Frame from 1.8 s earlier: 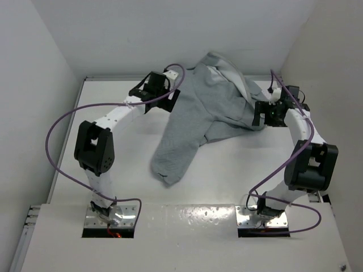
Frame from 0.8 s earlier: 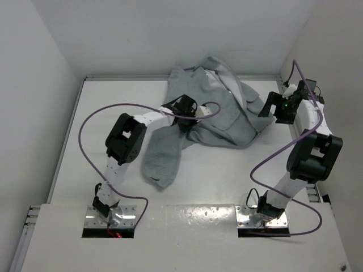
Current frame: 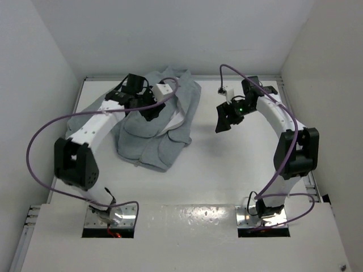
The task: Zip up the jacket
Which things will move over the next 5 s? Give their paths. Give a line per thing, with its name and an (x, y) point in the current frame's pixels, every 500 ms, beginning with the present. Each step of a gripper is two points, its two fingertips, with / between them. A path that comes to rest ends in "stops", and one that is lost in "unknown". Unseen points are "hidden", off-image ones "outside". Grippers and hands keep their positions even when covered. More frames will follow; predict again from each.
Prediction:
robot's left gripper: (151, 107)/(157, 116) (147, 145)/(153, 149) (147, 148)/(151, 152) (149, 147)/(149, 147) (152, 145)/(154, 147) (144, 149)/(149, 152) (145, 154)/(148, 156) (145, 153)/(148, 155) (150, 153)/(150, 153) (171, 142)/(171, 142) (189, 136)/(189, 136)
robot's right gripper: (217, 131)/(225, 125) (213, 130)/(224, 125) (213, 134)/(226, 128) (209, 132)/(221, 128) (203, 139)/(213, 138) (203, 138)/(213, 136) (203, 139)/(213, 137) (203, 139)/(213, 136) (204, 140)/(213, 137) (193, 142)/(200, 140) (188, 146)/(192, 144)

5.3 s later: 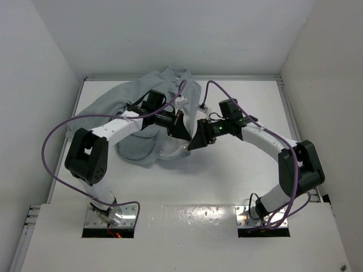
robot's left gripper: (191, 139)/(191, 139) (191, 139)/(191, 139) (190, 139)/(190, 139) (190, 138)/(190, 138) (191, 139)/(191, 139) (165, 128)/(171, 134) (151, 162)/(157, 165) (152, 161)/(160, 163) (154, 161)/(163, 162) (154, 163)/(163, 165) (155, 160)/(164, 161)
robot's right gripper: (188, 148)/(192, 146) (187, 148)/(190, 147) (184, 147)/(185, 145) (185, 150)/(186, 149) (184, 150)/(184, 150) (192, 152)/(192, 152) (197, 159)/(197, 159) stops

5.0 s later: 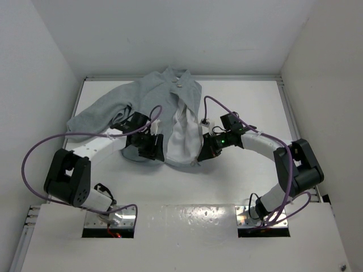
robot's left gripper: (156, 159)/(164, 160) (153, 163)/(161, 163) (150, 164)/(159, 165) (153, 162)/(163, 164) (153, 162)/(155, 162) (169, 144)/(169, 144) (176, 141)/(176, 141) (179, 143)/(179, 143) stops
robot's right gripper: (198, 159)/(198, 159) (197, 159)/(198, 159) (197, 158)/(197, 158) (197, 159)/(198, 159) (198, 159)/(198, 159) (194, 157)/(194, 157) (185, 157)/(186, 157) (183, 152)/(183, 152) (182, 151)/(182, 151) (183, 149)/(183, 148) (183, 147)/(183, 147)

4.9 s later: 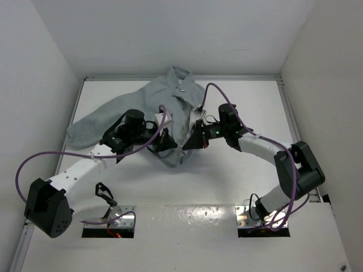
robot's left gripper: (177, 145)/(177, 145) (180, 145)/(180, 147) (178, 148)/(178, 151) (178, 147)/(179, 149) (178, 145)/(178, 147) (179, 145)/(179, 145) (177, 151)/(177, 151) (175, 157)/(175, 157) (177, 160)/(177, 160) (177, 162)/(177, 162) (176, 162)/(176, 162)
robot's right gripper: (183, 147)/(183, 147) (183, 148)/(183, 147) (183, 146)/(183, 146) (183, 145)/(183, 145) (183, 146)/(183, 145) (183, 146)/(183, 146) (183, 147)/(183, 146) (186, 144)/(186, 142) (196, 155)/(198, 148) (192, 173)/(193, 162) (183, 182)/(182, 173)

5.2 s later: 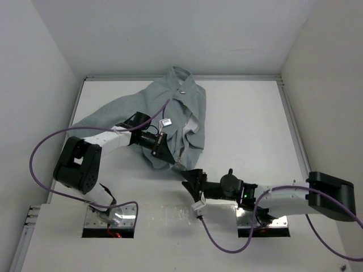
robot's left gripper: (175, 163)/(175, 163) (176, 162)/(176, 162) (176, 161)/(176, 161) (176, 160)/(176, 160) (176, 160)/(176, 160) (175, 163)/(175, 163) (175, 164)/(175, 164) (175, 164)/(175, 164) (175, 164)/(175, 164) (176, 166)/(176, 166) (180, 170)/(180, 170)
robot's right gripper: (181, 183)/(179, 174) (166, 170)/(165, 164) (171, 168)/(169, 163) (174, 168)/(173, 163) (175, 165)/(173, 162) (180, 158)/(179, 152) (178, 164)/(176, 160) (176, 166)/(175, 163) (175, 166)/(175, 165) (178, 164)/(178, 164) (183, 155)/(183, 155)

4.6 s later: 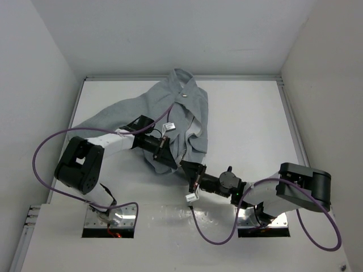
grey zip-up jacket: (155, 123) (155, 124) (154, 125) (154, 125) (154, 125) (153, 124) (148, 127) (145, 135) (143, 139) stops
robot's left gripper: (177, 168)/(177, 168) (180, 170)/(180, 170) (175, 161)/(175, 161) (164, 149)/(173, 163) (173, 155)/(184, 165) (177, 153)/(177, 153) (151, 139)/(151, 139) (131, 142)/(131, 142) (132, 149)/(132, 149) stops
robot's right gripper: (180, 162)/(180, 162) (185, 152)/(185, 152) (191, 147)/(191, 147) (183, 146)/(183, 146) (180, 146)/(181, 146) (182, 140)/(183, 140) (167, 120)/(167, 120) (195, 106)/(195, 107) (161, 128)/(163, 133) (154, 136)/(155, 140) (149, 140)/(150, 145)

